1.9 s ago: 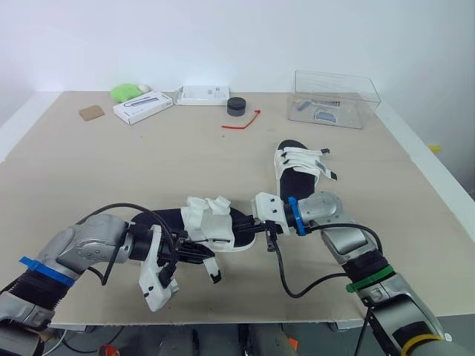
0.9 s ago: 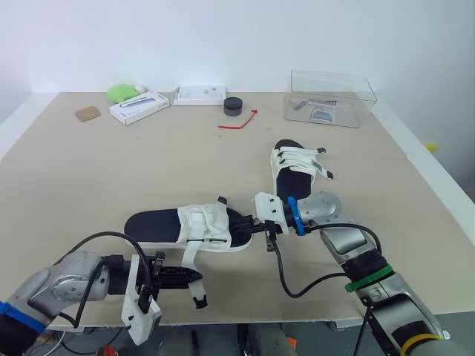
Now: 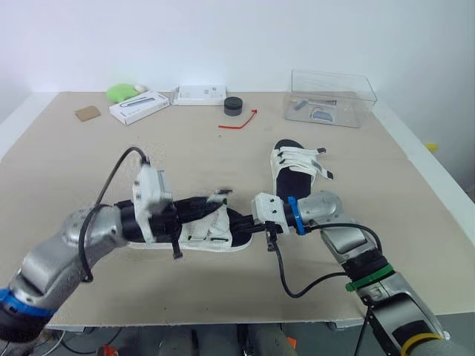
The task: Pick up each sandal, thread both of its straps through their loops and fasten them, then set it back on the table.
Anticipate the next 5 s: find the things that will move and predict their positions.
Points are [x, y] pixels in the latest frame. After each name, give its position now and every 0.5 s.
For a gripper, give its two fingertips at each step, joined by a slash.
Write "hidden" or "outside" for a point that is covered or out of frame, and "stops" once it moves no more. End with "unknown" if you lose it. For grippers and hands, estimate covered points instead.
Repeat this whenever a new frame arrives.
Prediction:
left gripper: [222, 201]/[223, 204] [201, 192]/[203, 194] [201, 197]/[203, 197] [198, 202]/[201, 203] [191, 191]/[198, 195] [191, 175]/[195, 177] [196, 185]/[198, 185] [217, 186]/[220, 185] [231, 197]/[233, 197] [232, 200]/[235, 200] [235, 214]/[236, 215]

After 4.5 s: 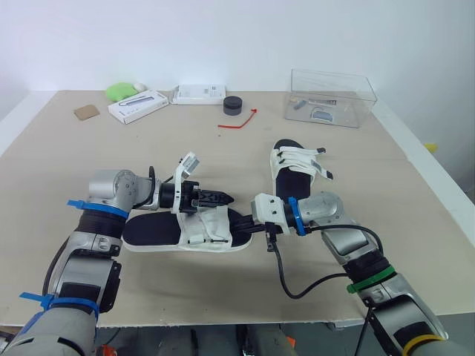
left gripper: [232, 200]/[235, 200] [235, 214]/[236, 215] [238, 228]/[238, 230] [238, 240]/[236, 254] [214, 256]/[209, 296] [196, 274]/[199, 301] [209, 274]/[221, 292] [216, 276]/[223, 287] [215, 247]/[217, 248] [213, 207]/[215, 207] [217, 217]/[220, 217]

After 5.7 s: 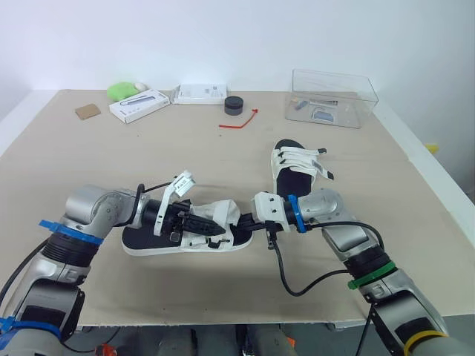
left gripper: [224, 231]/[226, 231] [228, 220]/[230, 220] [228, 224]/[231, 224] [230, 225]/[232, 226] [233, 225]/[235, 227] [233, 228]/[235, 230] [233, 232]/[234, 234] [235, 228]/[235, 231] [239, 217]/[239, 219] [236, 217]/[237, 219] [230, 218]/[231, 220]

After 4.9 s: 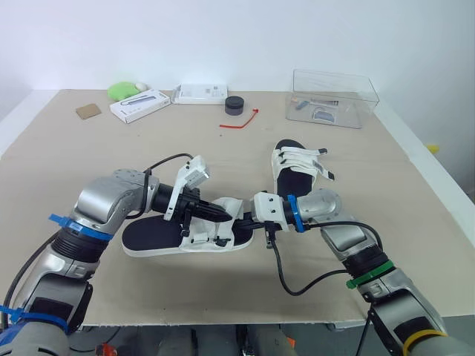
left gripper: [232, 217]/[232, 219] [226, 225]/[226, 227] [225, 230]/[224, 232] [225, 233]/[224, 235] [222, 232]/[222, 234] [220, 228]/[219, 246] [205, 229]/[198, 263] [204, 243]/[205, 277] [210, 247]/[220, 279] [212, 245]/[225, 276] [214, 245]/[231, 277]

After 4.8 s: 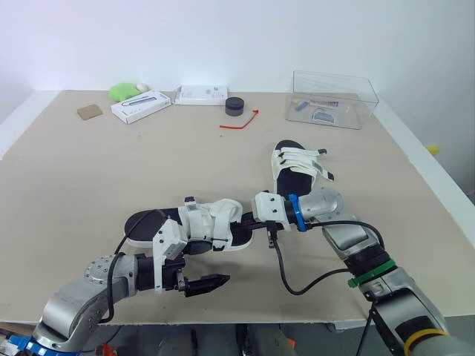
left gripper: [214, 245]/[230, 277] [215, 243]/[232, 276] [207, 235]/[223, 261] [197, 240]/[213, 266] [207, 232]/[223, 260] [208, 237]/[223, 268] [203, 235]/[217, 265] [202, 234]/[215, 263] [203, 234]/[216, 263] [204, 234]/[218, 262] [209, 237]/[222, 262]

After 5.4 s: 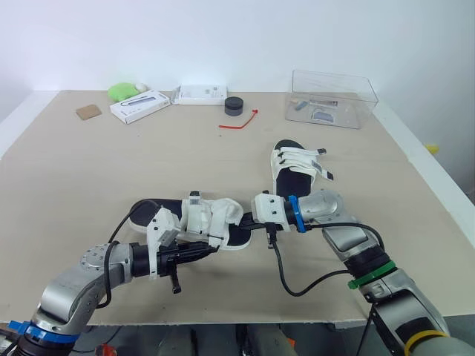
left gripper: [216, 247]/[218, 249] [210, 268]/[212, 271] [208, 285]/[209, 288] [206, 298]/[205, 302] [197, 289]/[196, 304] [194, 268]/[188, 308] [215, 260]/[201, 284] [225, 243]/[221, 250] [223, 217]/[224, 219] [216, 202]/[220, 211] [209, 194]/[216, 208]

